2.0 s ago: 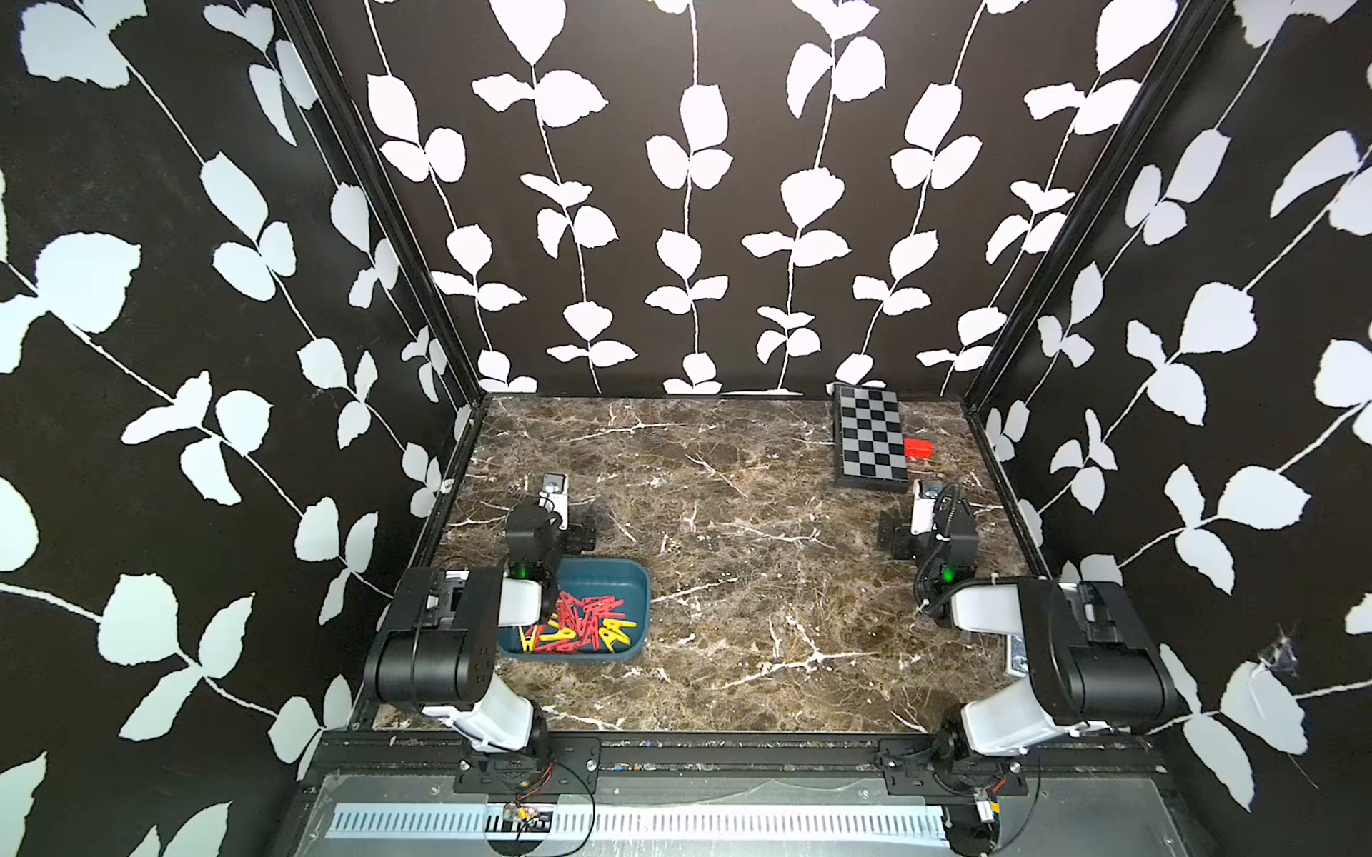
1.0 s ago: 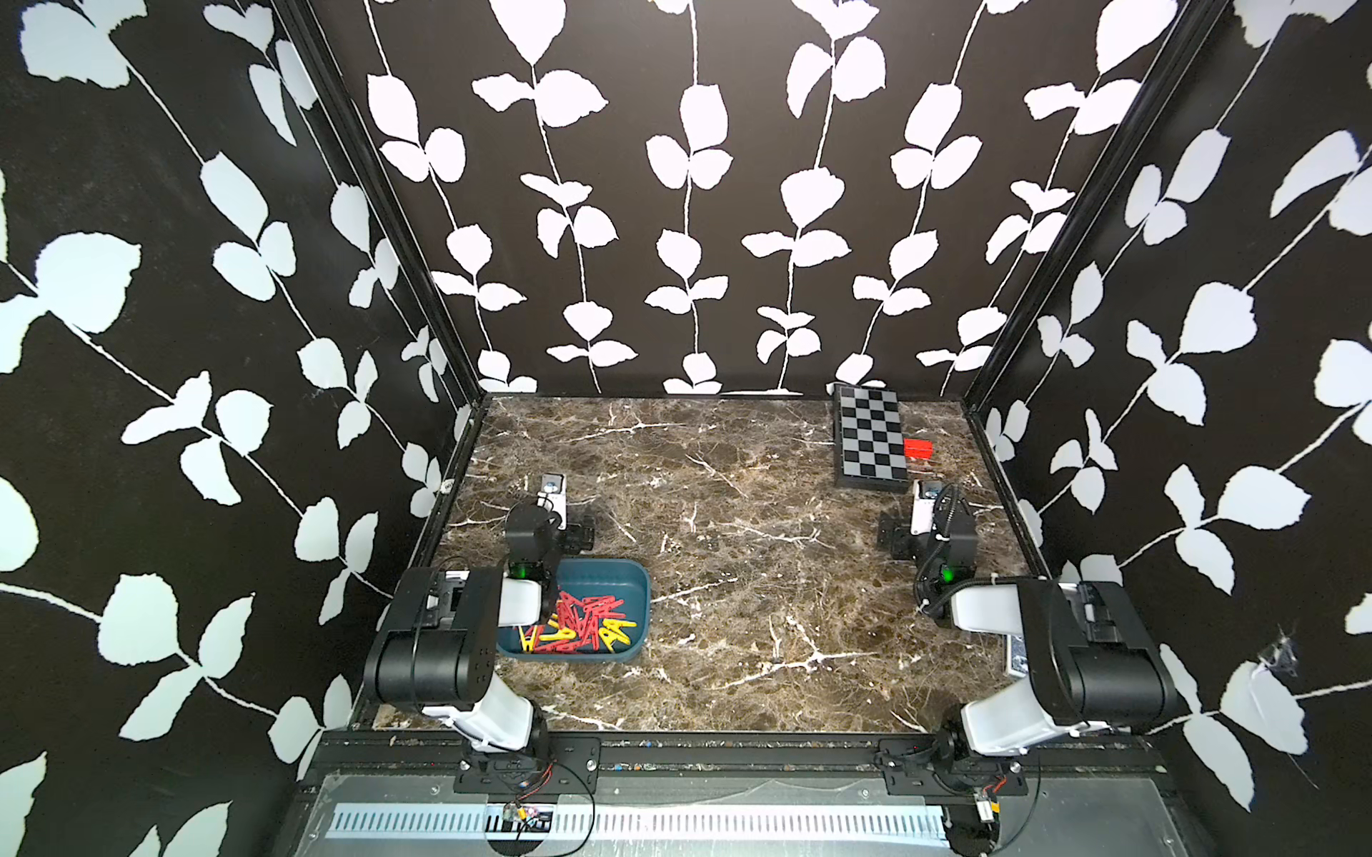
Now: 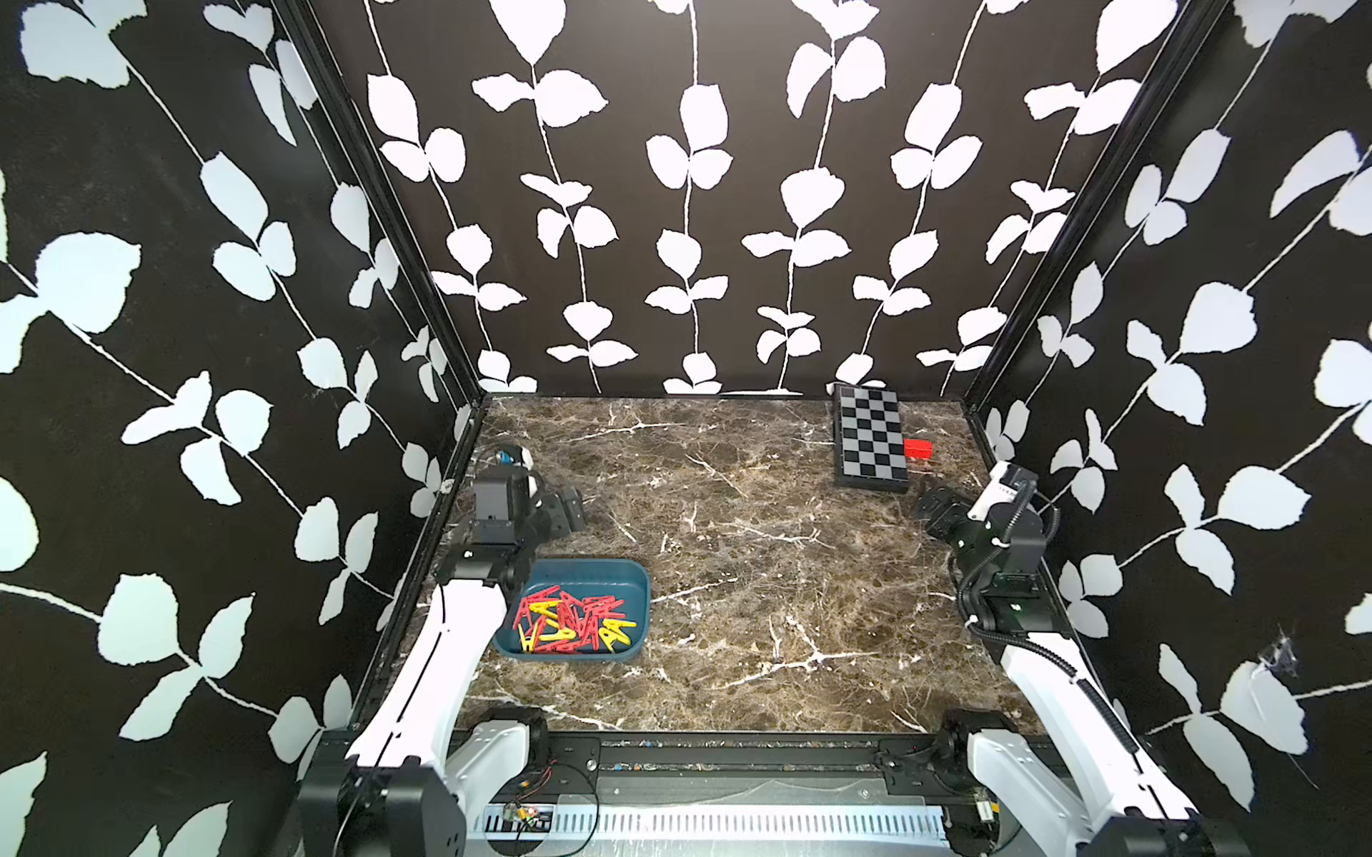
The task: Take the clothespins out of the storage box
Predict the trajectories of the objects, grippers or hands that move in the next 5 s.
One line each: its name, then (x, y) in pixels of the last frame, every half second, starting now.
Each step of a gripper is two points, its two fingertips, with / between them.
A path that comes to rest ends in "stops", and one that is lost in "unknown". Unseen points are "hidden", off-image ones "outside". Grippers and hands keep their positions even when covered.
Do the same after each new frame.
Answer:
teal storage box: (572, 608) (572, 608) (584, 607) (642, 583) (694, 561) (693, 561) (692, 561) (694, 561) (719, 542) (736, 529) (737, 527)
red clothespin: (598, 608) (598, 608) (606, 610) (660, 586) (709, 563) (708, 562) (707, 561) (709, 561) (733, 544) (749, 529) (750, 529)
red clothespin: (566, 611) hidden hidden hidden (682, 565) (681, 563) (680, 561) (680, 561) (705, 544) (721, 529) (722, 529)
red clothespin: (587, 628) (587, 628) (597, 630) (652, 603) (701, 578) (700, 577) (699, 576) (701, 576) (724, 557) (740, 544) (742, 542)
red clothespin: (542, 598) hidden hidden hidden hidden hidden (654, 561) (661, 554) (683, 534) (697, 518) (699, 516)
left gripper: (581, 514)/(562, 521) (640, 586)/(622, 589) (681, 594)/(662, 594) (735, 563)/(716, 565) (769, 536)/(750, 538) (713, 538)/(694, 540) (658, 540)/(639, 542) (652, 546)/(633, 548) (658, 545)/(638, 546) (668, 538)/(651, 540) (682, 528)/(665, 530)
right gripper: (913, 506)/(928, 518) (862, 523)/(881, 530) (837, 529)/(856, 535) (837, 530)/(857, 537) (834, 534)/(853, 539) (801, 545)/(819, 547) (765, 555)/(782, 555) (752, 553)/(767, 551) (775, 534)/(789, 533) (788, 515)/(803, 515) (776, 507)/(794, 507)

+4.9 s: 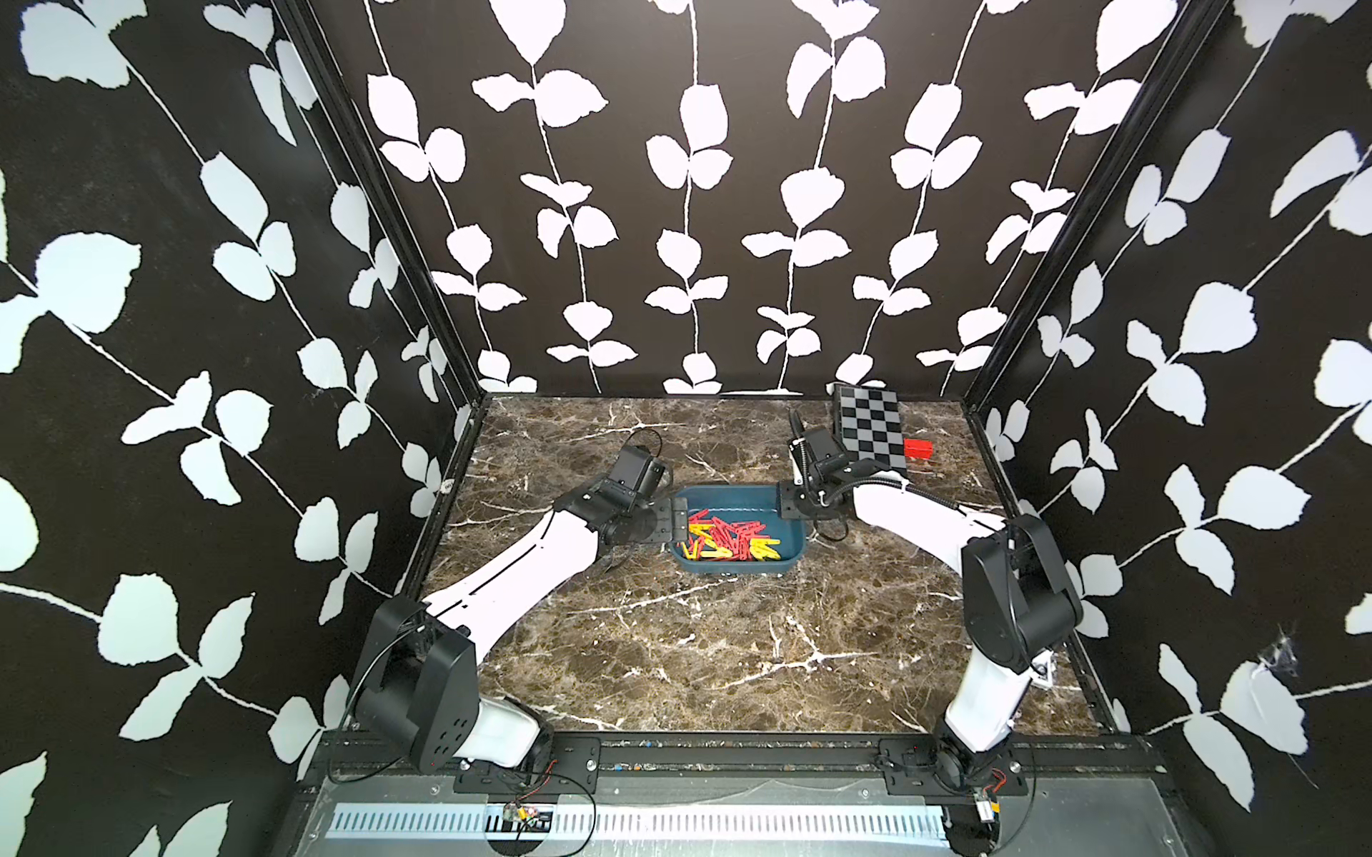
left gripper: (682, 529)/(665, 531) (682, 525)/(665, 527) (679, 525)/(662, 527) (677, 525)/(660, 527) (677, 525)/(660, 527) (677, 528)/(657, 530) (674, 530)/(654, 532) (670, 532)/(651, 535) (662, 542)/(643, 542) (647, 557)/(628, 559) (637, 566)/(617, 568)
right gripper: (785, 508)/(802, 508) (740, 503)/(765, 506) (744, 513)/(771, 518) (749, 521)/(776, 527) (750, 527)/(773, 530) (751, 537)/(764, 537) (768, 542)/(781, 542) (784, 547)/(797, 547) (757, 593)/(770, 591) (748, 621)/(759, 617) (746, 619)/(759, 615)

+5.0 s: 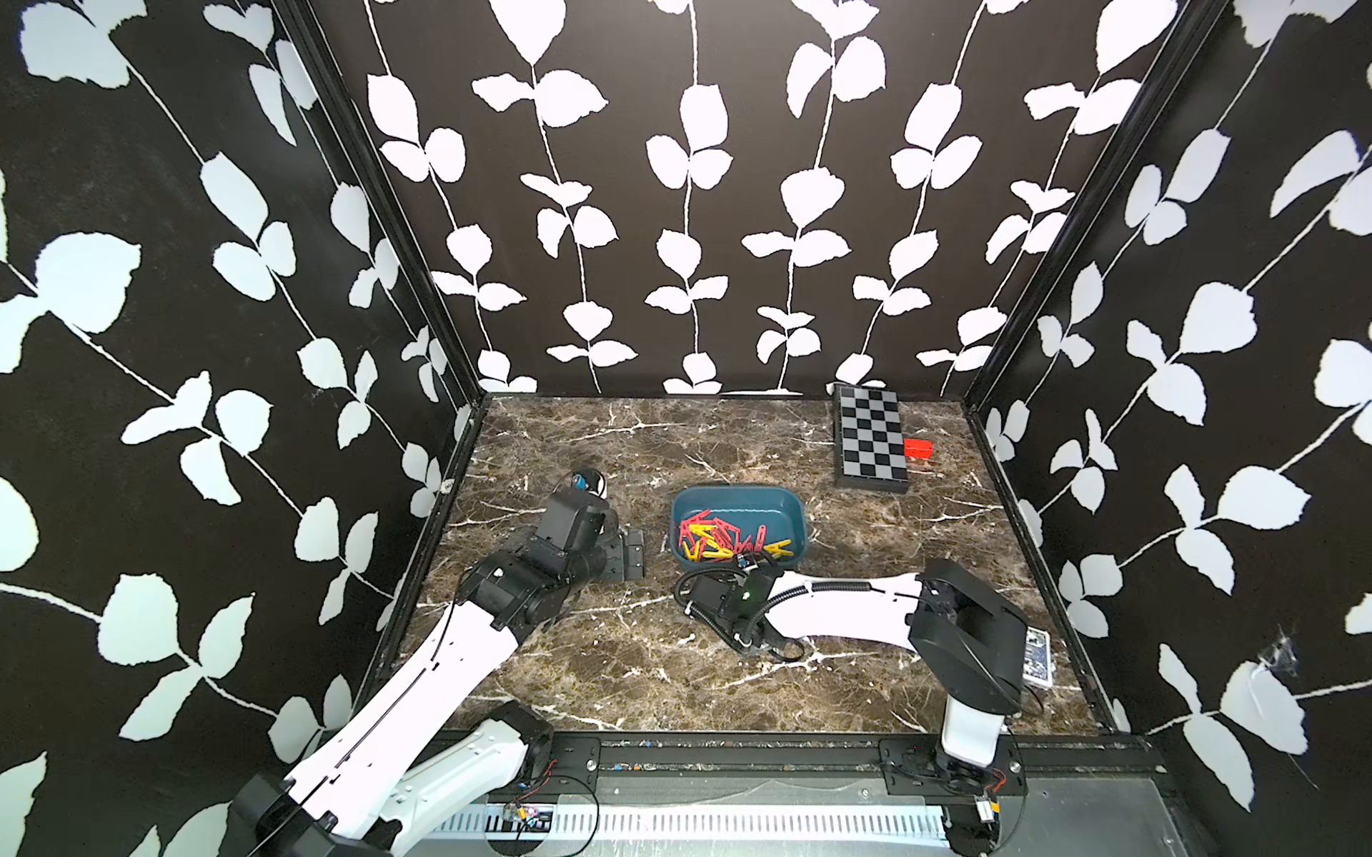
left gripper: (637, 566)/(617, 568) (635, 566)/(615, 568) (643, 566)/(624, 568) (669, 544)/(652, 546) (703, 525)/(686, 525) (722, 523)/(690, 523) (740, 529)/(708, 528) (748, 532)/(718, 530) (743, 527)/(718, 525) (737, 527)/(716, 525) (729, 530)/(713, 528)
right gripper: (746, 619)/(759, 615) (742, 621)/(763, 617) (742, 606)/(763, 606) (748, 563)/(767, 563) (767, 538)/(787, 540) (774, 531)/(793, 533) (781, 533)/(800, 533) stops

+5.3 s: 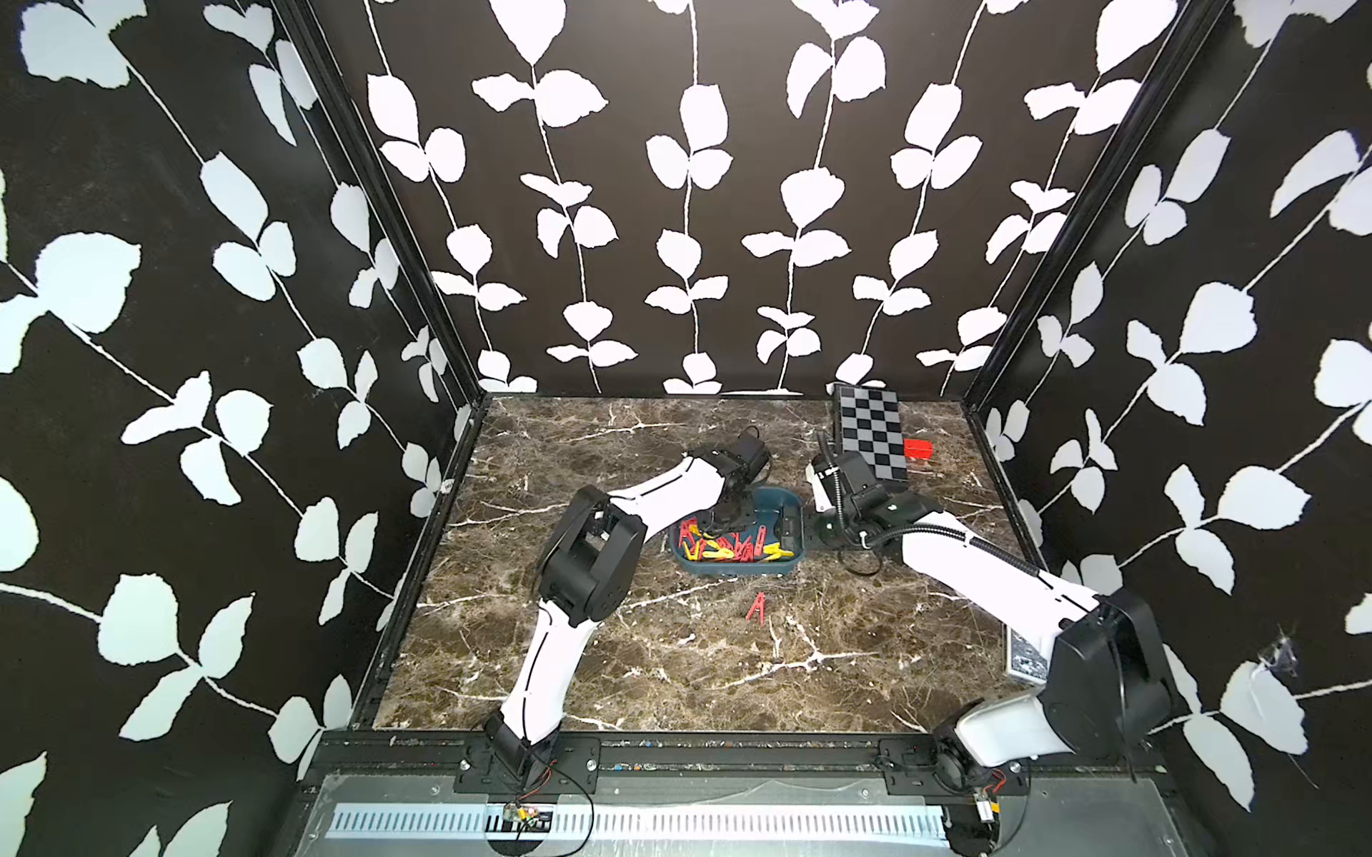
red clothespin: (718, 533) (716, 531) hidden hidden hidden hidden hidden hidden hidden (727, 611) (727, 611)
left gripper: (725, 531)/(712, 529) (720, 532)/(707, 530) (713, 533)/(700, 531) (710, 543)/(697, 540) (720, 588)/(707, 586) (730, 617)/(717, 614) (736, 619)/(722, 617) (739, 618)/(721, 616) (740, 608)/(717, 606) (729, 582)/(707, 583) (712, 566)/(692, 567)
right gripper: (789, 536)/(808, 536) (788, 538)/(807, 538) (785, 542)/(804, 544) (782, 550)/(802, 553) (782, 571)/(803, 573) (788, 587)/(809, 589) (795, 595)/(817, 597) (794, 598)/(816, 600) (788, 586)/(809, 587) (776, 556)/(795, 556) (771, 541)/(791, 541)

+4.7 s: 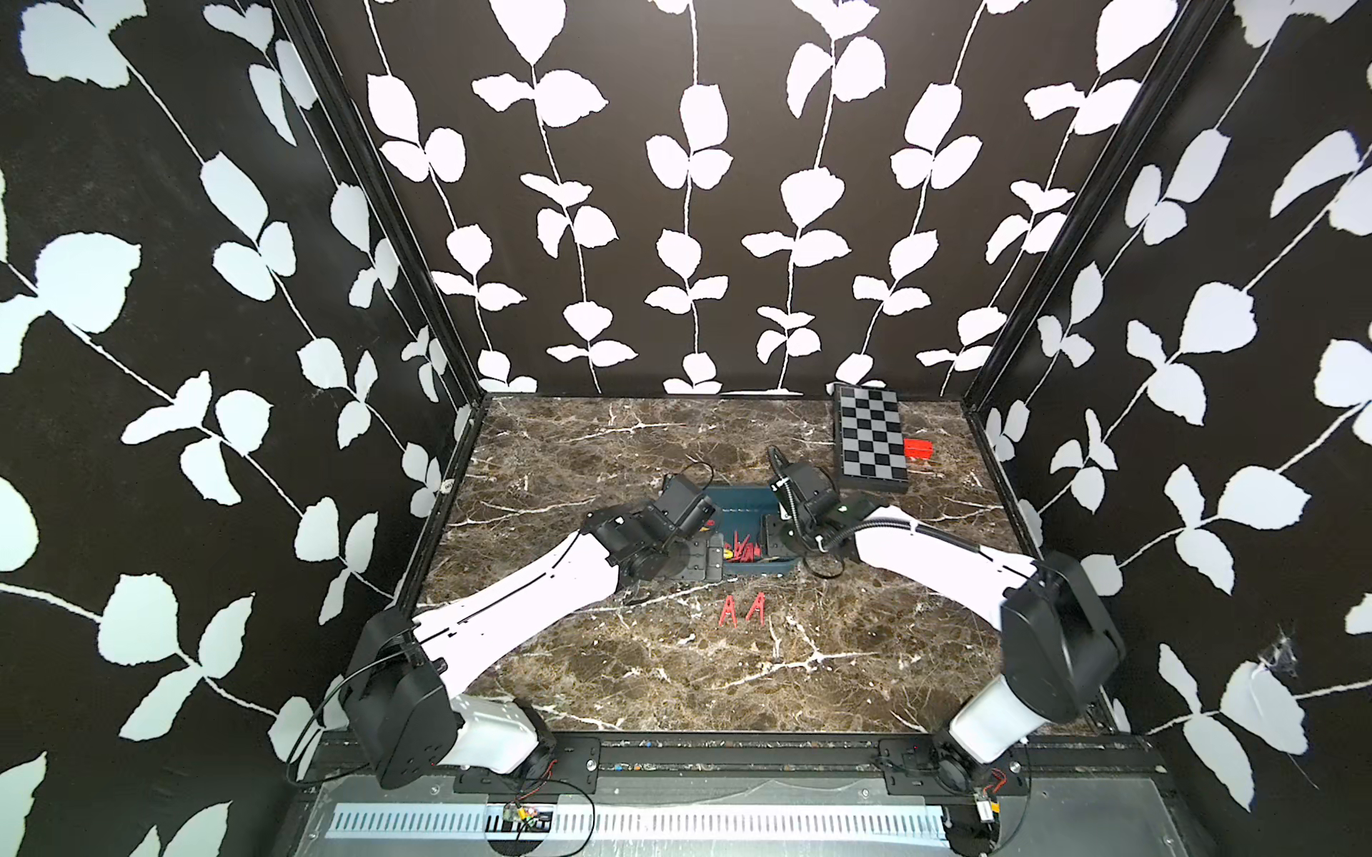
red clothespin: (761, 542) (761, 545) (762, 546) (762, 545) (763, 544) (763, 546) (767, 544) (772, 525) (789, 578) (787, 592) (786, 606)
right gripper: (772, 544)/(791, 544) (770, 540)/(791, 540) (767, 534)/(791, 535) (763, 529)/(790, 531) (759, 523)/(789, 527) (752, 529)/(782, 531) (761, 531)/(776, 531) (763, 516)/(778, 516) (780, 572)/(793, 570) (778, 588)/(792, 585) (775, 603)/(792, 600)

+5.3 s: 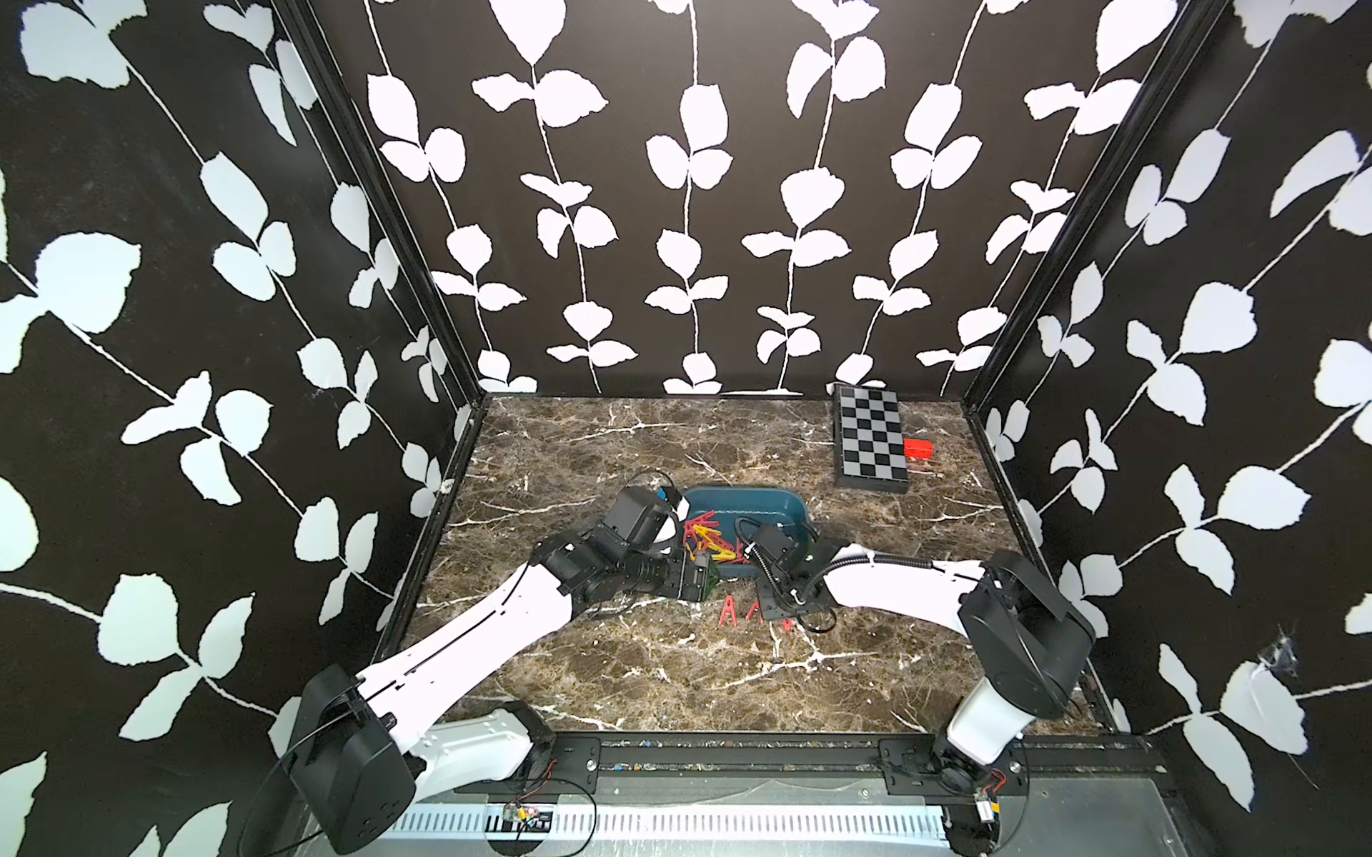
red clothespin: (703, 516) (703, 516) hidden hidden hidden (703, 516) (703, 513) (700, 515) (688, 533) hidden (684, 626)
left gripper: (705, 587)/(686, 585) (710, 579)/(691, 577) (716, 554)/(697, 551) (718, 529)/(698, 525) (717, 520)/(697, 516) (714, 523)/(699, 518) (714, 515)/(700, 512) (710, 512)/(698, 510) (693, 541)/(682, 539) (689, 593)/(676, 592) (692, 619)/(680, 619)
right gripper: (774, 613)/(791, 608) (777, 594)/(796, 593) (780, 580)/(802, 582) (781, 575)/(805, 577) (784, 573)/(807, 576) (787, 570)/(810, 574) (784, 571)/(808, 574) (780, 572)/(804, 575) (771, 575)/(797, 577) stops

